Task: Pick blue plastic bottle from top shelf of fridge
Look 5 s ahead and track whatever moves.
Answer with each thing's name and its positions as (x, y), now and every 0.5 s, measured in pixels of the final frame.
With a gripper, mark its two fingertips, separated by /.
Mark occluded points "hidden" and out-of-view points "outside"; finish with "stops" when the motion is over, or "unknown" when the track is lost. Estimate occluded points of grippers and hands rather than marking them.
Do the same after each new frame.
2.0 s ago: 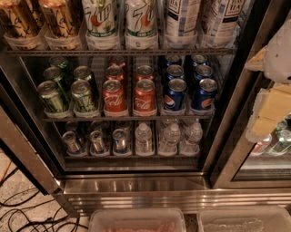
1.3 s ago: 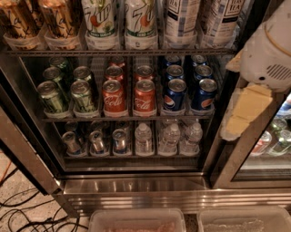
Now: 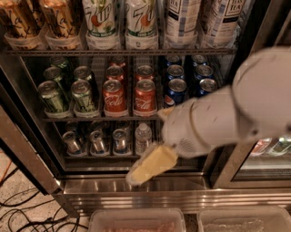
robot gripper with yellow fingers: (130, 182)/(158, 113) (119, 192)/(152, 133) (118, 177)/(157, 130) (116, 178)/(157, 132) (115, 178)/(159, 138) (114, 176)/(165, 139) (104, 165)/(163, 127) (106, 157)/(171, 123) (118, 153)/(186, 124) (129, 152)/(198, 126) (135, 138)/(206, 115)

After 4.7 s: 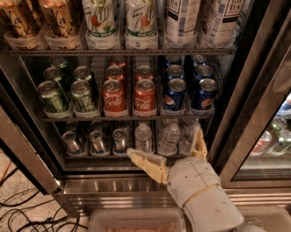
robot gripper with yellow fingers: (129, 151)/(198, 126) (138, 132)/(210, 109) (153, 110)/(229, 89) (167, 92)/(248, 73) (173, 83)/(257, 66) (178, 74)/(266, 58) (182, 68)/(272, 53) (182, 65)/(271, 46) (180, 63)/(269, 42) (179, 61)/(268, 41) (174, 53)/(265, 38)

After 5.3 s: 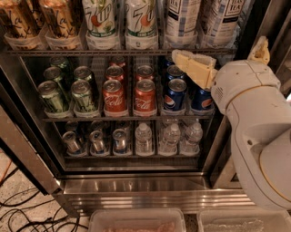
robot gripper with yellow fingers: (173, 53)/(264, 38) (188, 46)/(247, 36) (204, 41)/(230, 37) (196, 42)/(238, 35) (199, 42)/(235, 36) (188, 44)/(244, 34) (193, 39)/(234, 32) (196, 35)/(230, 31) (194, 31)/(231, 29) (198, 26)/(238, 23) (204, 22)/(249, 19)

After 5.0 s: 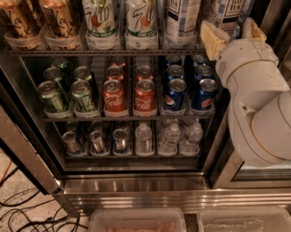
blue-labeled plastic tea bottle: (223, 13) (223, 13) (223, 13) (223, 13) (223, 13) (223, 12) (222, 12) (223, 11) (223, 8) (226, 3) (227, 1)
robot gripper with yellow fingers: (204, 22)/(249, 19) (205, 22)/(247, 19) (206, 23)/(246, 20) (202, 18)/(244, 16) (201, 13)/(243, 12) (201, 12)/(242, 11) (203, 11)/(240, 11) (204, 10)/(239, 9) (204, 7)/(240, 6) (205, 3)/(243, 2) (205, 1)/(245, 0)

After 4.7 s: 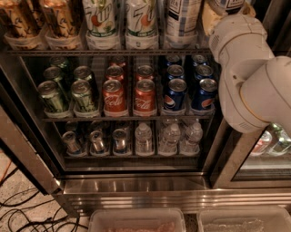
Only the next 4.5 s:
blue-labeled plastic tea bottle: (227, 1) (227, 1) (228, 1) (230, 4) (231, 12) (225, 28) (221, 40) (216, 48) (198, 65) (176, 89)
robot gripper with yellow fingers: (206, 2)/(245, 1) (205, 1)/(246, 0) (204, 2)/(248, 1) (205, 7)/(250, 6) (206, 20)/(249, 18) (199, 40)/(240, 35) (196, 54)/(236, 48) (193, 64)/(232, 54) (176, 83)/(214, 69) (157, 109)/(192, 90)

